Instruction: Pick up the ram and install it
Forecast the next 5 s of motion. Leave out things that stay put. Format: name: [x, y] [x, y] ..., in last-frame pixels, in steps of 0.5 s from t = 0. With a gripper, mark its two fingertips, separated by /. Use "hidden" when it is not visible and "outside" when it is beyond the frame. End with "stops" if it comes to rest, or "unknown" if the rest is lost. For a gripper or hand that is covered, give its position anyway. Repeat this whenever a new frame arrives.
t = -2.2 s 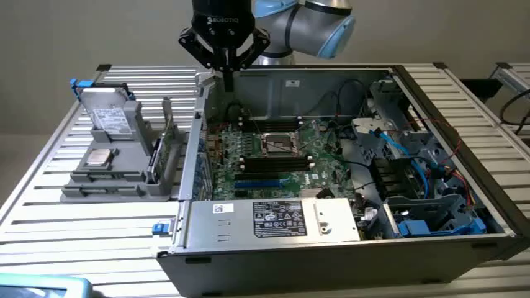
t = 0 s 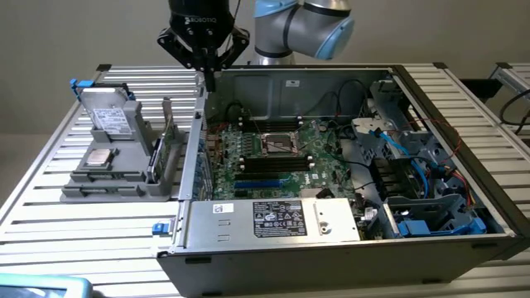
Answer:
gripper: [210, 89]/[210, 89] [196, 89]/[196, 89] [182, 89]/[181, 89] [168, 88]/[167, 88] [154, 88]/[153, 88] [139, 88]/[139, 88] [125, 89]/[124, 89] [110, 91]/[110, 91] [97, 95]/[97, 95] [88, 102]/[88, 102] [83, 109]/[82, 109]

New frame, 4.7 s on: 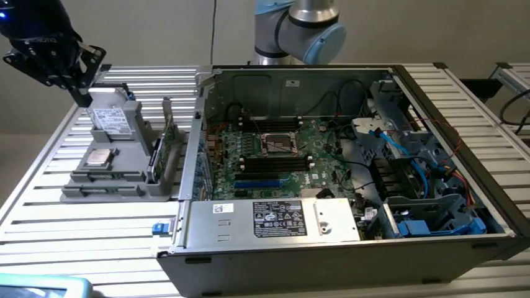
gripper: [86, 105]/[85, 105] [81, 113]/[81, 113] [82, 118]/[82, 118] [92, 121]/[92, 121] [92, 121]/[91, 121] [92, 121]/[91, 121] [92, 121]/[91, 121] [96, 121]/[87, 121] stops

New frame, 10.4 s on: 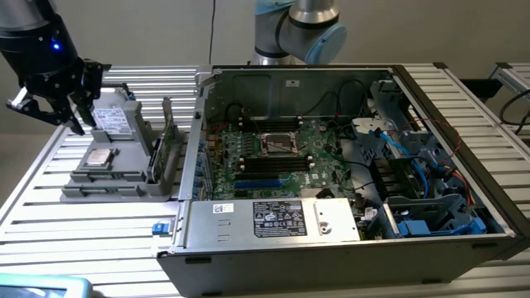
gripper: [90, 125]/[79, 133] [89, 125]/[79, 133] [88, 126]/[80, 134] [88, 128]/[80, 136] [87, 130]/[81, 139] [88, 133]/[83, 142] [87, 137]/[83, 146] [81, 141]/[76, 149] [81, 144]/[76, 153] [83, 148]/[79, 157] [85, 152]/[81, 161]

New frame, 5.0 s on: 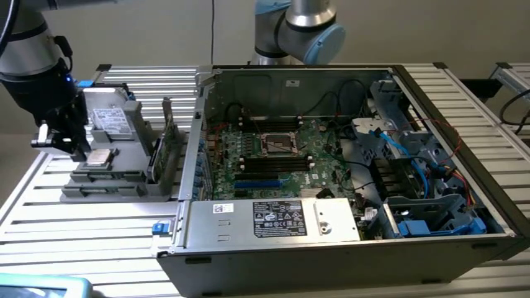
gripper: [85, 152]/[81, 161] [86, 157]/[82, 166] [84, 169]/[80, 178] [91, 173]/[88, 182] [98, 176]/[94, 185] [100, 178]/[97, 187] [98, 180]/[95, 189] [98, 183]/[95, 192] [101, 184]/[98, 193] stops

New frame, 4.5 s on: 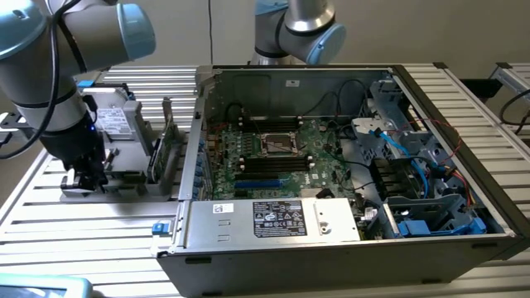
green RAM stick: [102, 190] [102, 190] [102, 190] [102, 190] [99, 186] [95, 181] [88, 173] [82, 166] [75, 159] [68, 151] [61, 144]
gripper: [102, 185]/[99, 193] [103, 185]/[100, 194] [102, 187]/[101, 192] [102, 188]/[101, 190] [99, 186]/[98, 187] [94, 180]/[93, 182] [88, 174]/[88, 175] [83, 166]/[82, 168] [76, 158]/[76, 160] [70, 150]/[69, 152] [62, 141]/[61, 143]

